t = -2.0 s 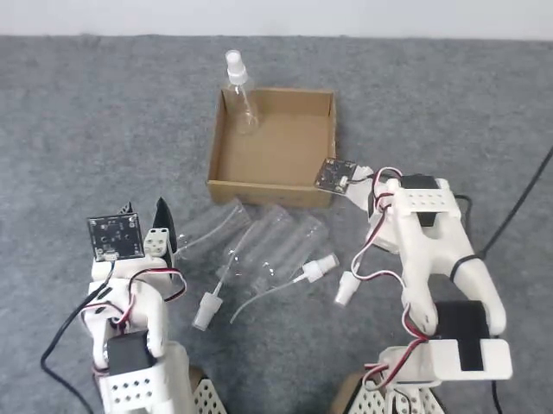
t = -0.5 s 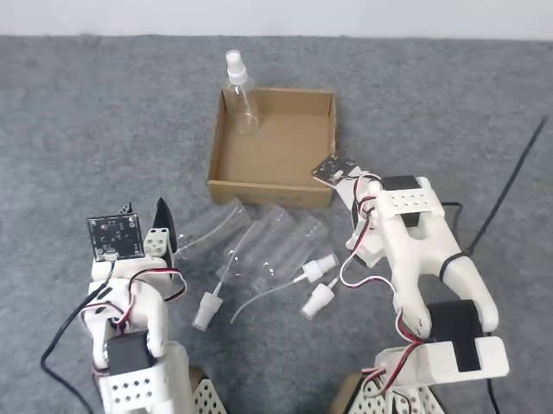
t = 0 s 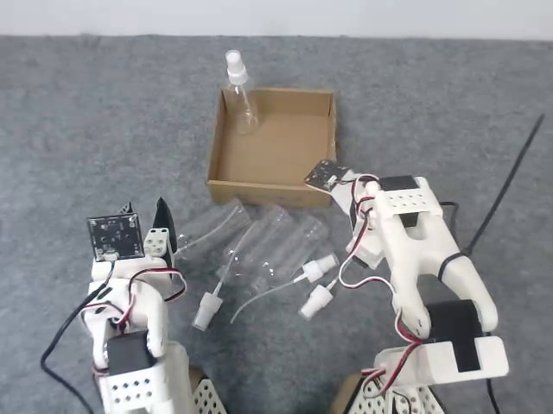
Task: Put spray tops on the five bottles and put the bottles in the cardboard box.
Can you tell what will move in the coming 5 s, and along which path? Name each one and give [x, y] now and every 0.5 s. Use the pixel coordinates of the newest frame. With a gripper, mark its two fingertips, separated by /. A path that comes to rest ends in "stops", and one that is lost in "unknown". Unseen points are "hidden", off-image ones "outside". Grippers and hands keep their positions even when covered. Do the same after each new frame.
white spray top with tube: [332, 285] [331, 285] [331, 285] [331, 286] [332, 287] [333, 289] [333, 289] [331, 291] [327, 293] [311, 290] [296, 284]
clear plastic bottle: hidden [383, 235] [385, 237] [388, 238] [391, 240] [393, 242] [397, 243] [399, 248] [399, 253] [388, 256] [366, 254]
right gripper: [366, 248]/[399, 218] [373, 252]/[399, 219] [385, 257]/[397, 218] [390, 258]/[395, 220] [394, 259]/[392, 221] [396, 261]/[392, 224] [398, 262]/[397, 225] [399, 267]/[399, 230] [398, 271]/[399, 235] [385, 275]/[391, 238] [362, 272]/[372, 236]

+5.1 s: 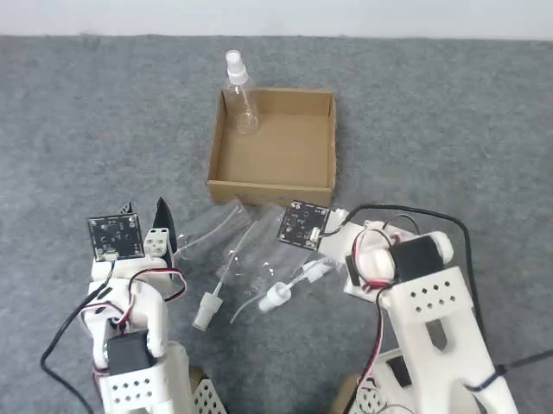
white spray top with tube: [293, 283] [262, 292] [241, 284] [201, 263] [207, 260] stops
clear plastic bottle: [361, 253] [313, 257] [289, 256] [263, 254] [261, 249] [267, 243] [295, 228] [330, 221] [353, 202] [400, 182] [408, 180]
left gripper: [130, 202]/[161, 197] [130, 202]/[161, 197] [130, 202]/[161, 197] [122, 204]/[152, 198] [87, 210]/[116, 197] [84, 213]/[112, 197] [83, 213]/[113, 197] [76, 211]/[113, 193] [68, 208]/[115, 194] [118, 207]/[169, 211] [156, 223]/[202, 240]
right gripper: [357, 271]/[368, 235] [308, 276]/[321, 241] [284, 274]/[299, 240] [259, 271]/[273, 236] [257, 267]/[274, 233] [261, 260]/[283, 229] [284, 242]/[314, 217] [309, 224]/[346, 205] [330, 203]/[369, 189] [376, 177]/[418, 175] [385, 174]/[427, 174]

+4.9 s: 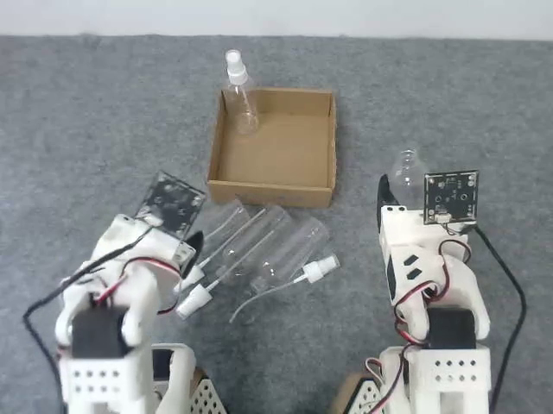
white spray top with tube: [207, 260] [207, 260] [207, 260] [207, 260] [209, 258] [211, 254] [210, 249] [207, 246] stops
white spray top with tube: [216, 282] [216, 282] [213, 283] [210, 285] [206, 282] [200, 286] [193, 299] [168, 294] [141, 290] [135, 297] [135, 303]
white spray top with tube: [294, 281] [294, 281] [294, 281] [294, 281] [294, 282] [296, 286] [298, 289] stops
white spray top with tube: [182, 248] [182, 248] hidden hidden hidden hidden [161, 229] stops
clear plastic bottle: [210, 230] [210, 230] [210, 230] [210, 230] [207, 228] [203, 225] [198, 222] stops
clear plastic bottle: [290, 254] [290, 254] [290, 254] [290, 254] [292, 254] [295, 257] [298, 260] stops
left gripper: [156, 217]/[202, 232] [158, 243]/[202, 271] [162, 255]/[204, 283] [166, 267]/[206, 296] [168, 267]/[204, 293] [169, 271]/[202, 299] [164, 277]/[198, 310] [142, 273]/[174, 305] [112, 271]/[142, 301] [81, 275]/[111, 304] [62, 278]/[91, 306]

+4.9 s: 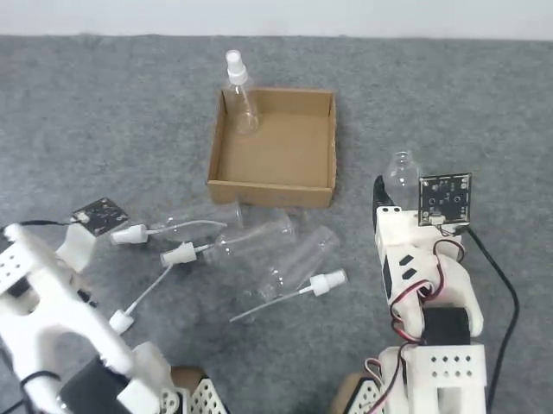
white spray top with tube: [136, 303] [134, 303] [134, 303] [134, 302] [128, 298] [112, 292] [97, 286] [83, 279] [81, 272] [85, 268] [85, 266]
left gripper: [64, 278]/[93, 306] [52, 281]/[81, 307] [73, 292]/[104, 320] [102, 305]/[135, 331] [103, 309]/[133, 327] [94, 308]/[120, 320] [85, 308]/[108, 313] [79, 306]/[99, 302] [85, 297]/[102, 285] [91, 287]/[105, 273] [89, 283]/[102, 264]

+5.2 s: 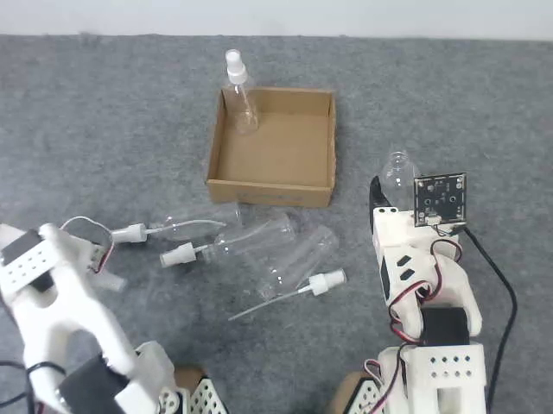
white spray top with tube: [85, 266] [83, 257] [83, 257] [83, 257] [83, 257] [83, 257] [83, 257] [83, 257] [80, 261] [67, 280] [62, 295]
left gripper: [87, 281]/[100, 260] [86, 282]/[109, 241] [57, 281]/[73, 244] [59, 269]/[79, 251] [60, 258]/[84, 258] [62, 246]/[89, 266] [77, 245]/[99, 276] [92, 245]/[110, 286] [100, 248]/[115, 290] [100, 259]/[112, 287] [99, 269]/[111, 290]

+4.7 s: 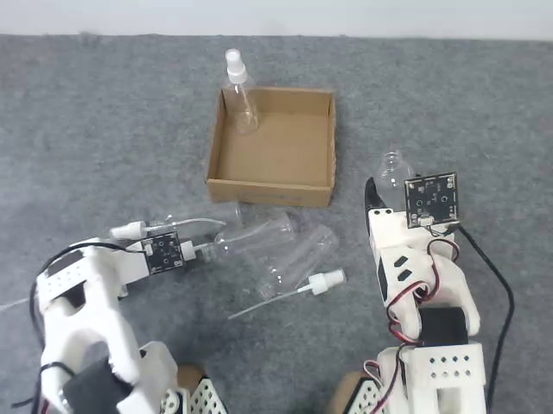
white spray top with tube: [62, 287] [61, 300] [61, 312] [66, 308] [66, 299] hidden hidden [82, 216] [108, 201] [143, 184] [180, 169]
clear plastic bottle: [395, 182] [395, 182] [395, 182] [395, 182] [395, 182] [395, 182] [395, 182] [395, 182] [392, 182] [387, 183] [377, 186]
left gripper: [100, 264]/[111, 286] [98, 272]/[112, 293] [96, 280]/[113, 299] [93, 265]/[111, 281] [86, 252]/[105, 264] [81, 234]/[102, 238] [74, 211]/[95, 210] [67, 186]/[87, 181] [90, 177]/[112, 170] [122, 160]/[145, 154] [144, 142]/[170, 136]
right gripper: [371, 177]/[416, 173] [371, 177]/[416, 173] [371, 177]/[416, 173] [371, 177]/[416, 173] [371, 177]/[416, 173] [371, 177]/[416, 173] [371, 177]/[416, 173] [371, 177]/[416, 173] [367, 178]/[413, 173] [363, 179]/[409, 173] [353, 182]/[397, 175]

